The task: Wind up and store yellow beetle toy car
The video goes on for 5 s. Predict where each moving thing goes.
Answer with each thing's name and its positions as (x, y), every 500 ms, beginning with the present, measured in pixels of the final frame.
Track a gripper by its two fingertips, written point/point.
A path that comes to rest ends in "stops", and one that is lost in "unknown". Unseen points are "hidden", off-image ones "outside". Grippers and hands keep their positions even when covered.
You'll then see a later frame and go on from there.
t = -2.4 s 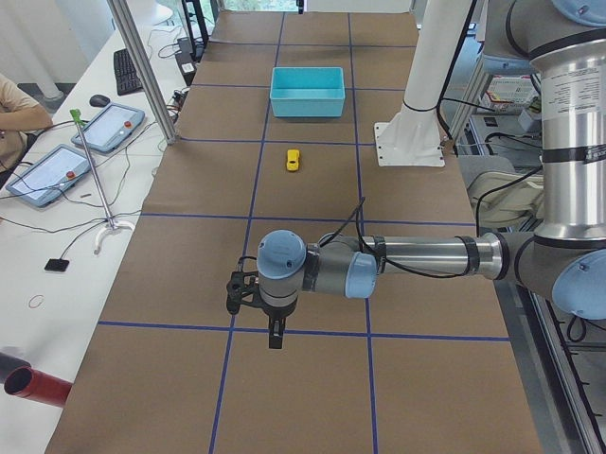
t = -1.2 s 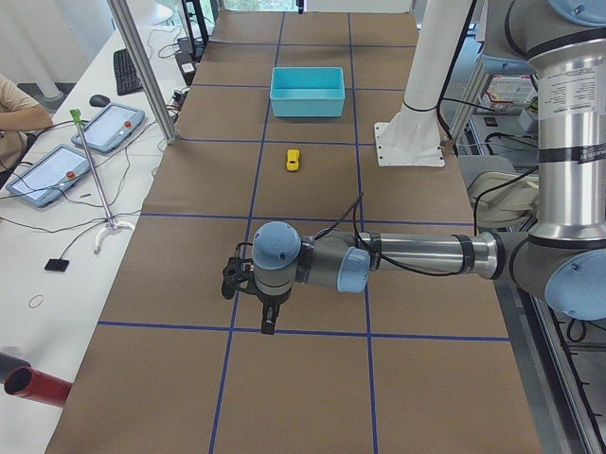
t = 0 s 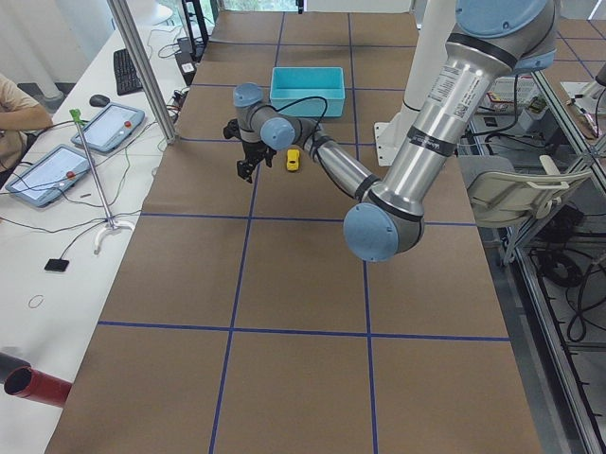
yellow beetle toy car: (293, 160) (293, 160) (293, 160) (293, 160) (293, 160) (293, 160) (293, 160) (290, 159) (285, 158) (279, 157) (273, 172)
robot's left gripper: (250, 183)/(268, 168) (275, 154)/(295, 148) (275, 147)/(296, 146) (281, 150)/(302, 148) (286, 151)/(307, 150) (283, 153)/(304, 153) (283, 154)/(304, 154) (284, 155)/(302, 156) (286, 152)/(297, 153) (274, 152)/(286, 152) (267, 165)/(279, 166)

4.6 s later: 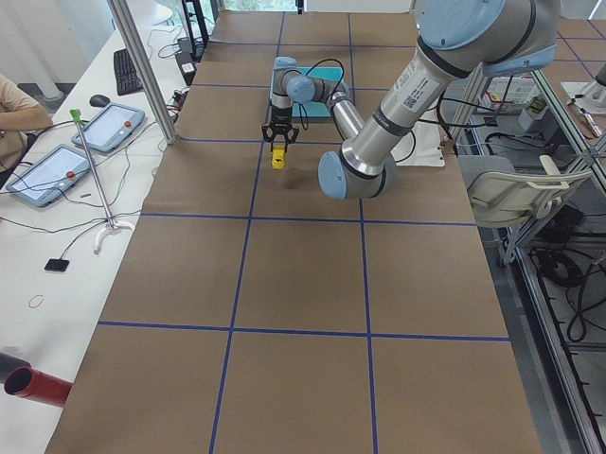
yellow beetle toy car: (278, 157) (271, 175) (272, 188) (273, 200) (274, 205) (274, 206) (275, 208) (275, 210) (275, 215) (276, 221) (276, 228)
robot's left gripper: (272, 153)/(285, 154) (266, 168)/(279, 170) (266, 181)/(279, 181) (268, 194)/(281, 194) (271, 196)/(283, 197) (270, 198)/(283, 199) (270, 200)/(283, 201) (271, 203)/(283, 204) (271, 207)/(284, 208) (272, 215)/(285, 216) (272, 222)/(285, 224)

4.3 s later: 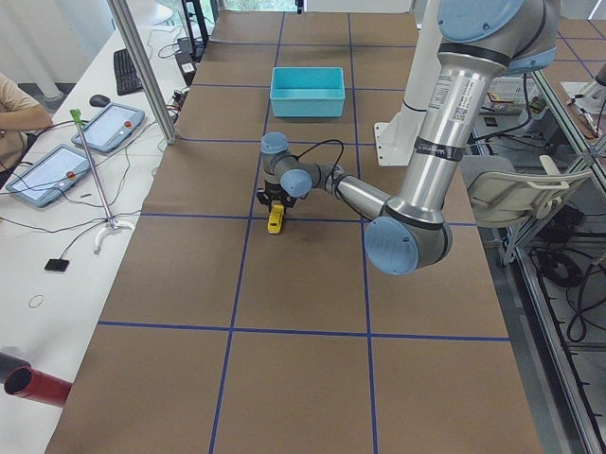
yellow beetle toy car: (276, 219) (276, 226) (276, 232) (275, 239) (275, 244) (274, 249) (273, 253) (272, 257) (271, 262) stops
robot's left gripper: (272, 212)/(284, 213) (272, 220)/(285, 222) (271, 226)/(285, 227) (272, 230)/(285, 232) (272, 234)/(285, 236) (272, 239)/(285, 241) (269, 244)/(283, 247) (268, 248)/(282, 251) (268, 251)/(281, 254) (270, 256)/(283, 258) (269, 257)/(283, 260)

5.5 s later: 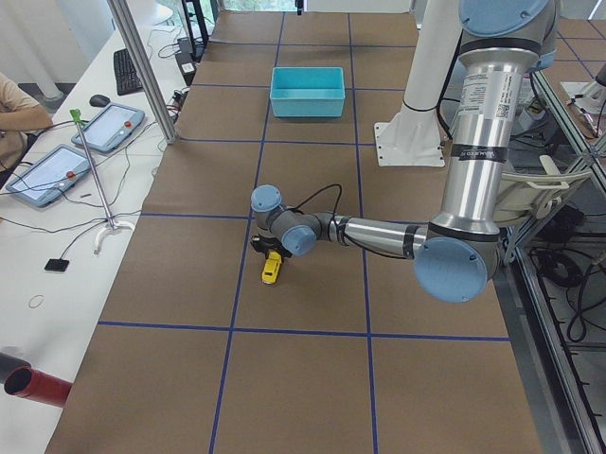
yellow beetle toy car: (272, 268) (294, 210) (315, 152) (325, 128) stops
robot's left gripper: (269, 257)/(283, 260) (263, 255)/(288, 260) (263, 255)/(288, 260) (261, 256)/(286, 261) (247, 264)/(275, 262) (241, 271)/(262, 252) (240, 289)/(253, 261) (269, 330)/(274, 295) (278, 337)/(280, 301) (280, 339)/(281, 304) (284, 343)/(284, 308)
robot's right gripper: (302, 20)/(299, 12) (302, 20)/(300, 12) (302, 21)/(300, 13) (302, 21)/(300, 13) (301, 24)/(298, 16) (290, 24)/(287, 16) (282, 25)/(277, 16) (299, 40)/(286, 32) (326, 72)/(306, 67) (339, 100)/(318, 99) (343, 117)/(323, 116)

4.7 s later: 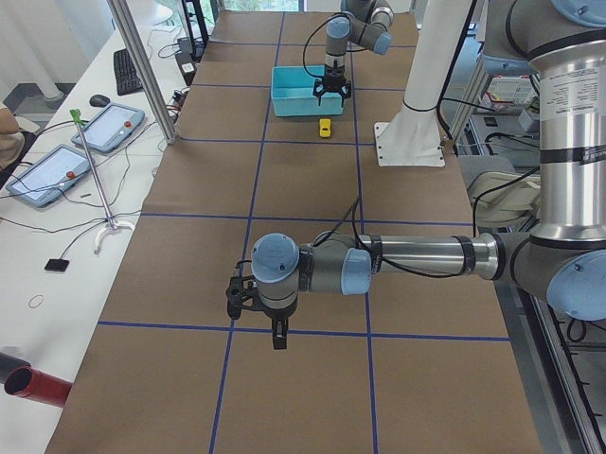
yellow beetle toy car: (325, 128) (325, 128) (325, 128) (325, 128) (325, 127) (326, 124) (324, 117) (317, 103) (310, 89) (306, 84) (308, 90)
robot's right gripper: (343, 110)/(322, 109) (342, 119)/(322, 119) (338, 120)/(318, 120) (336, 123)/(317, 123) (335, 130)/(316, 129) (332, 133)/(321, 132) (328, 123)/(318, 122) (307, 90)/(297, 89) (312, 78)/(303, 78) (312, 92)/(303, 92) (315, 96)/(306, 97)

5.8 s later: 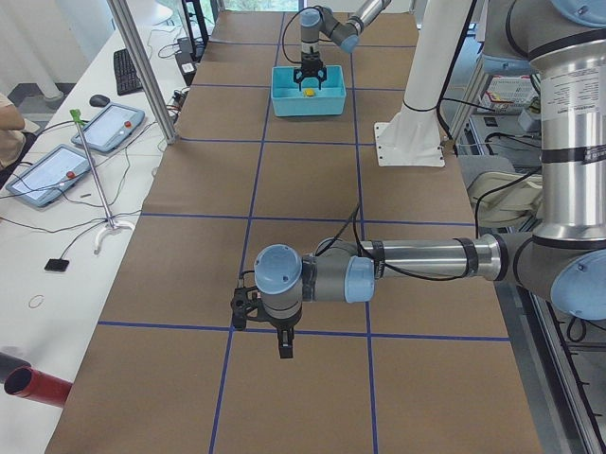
robot's right gripper: (320, 94)/(304, 95) (304, 73)/(286, 70) (281, 34)/(274, 26) (293, 18)/(293, 9) stops

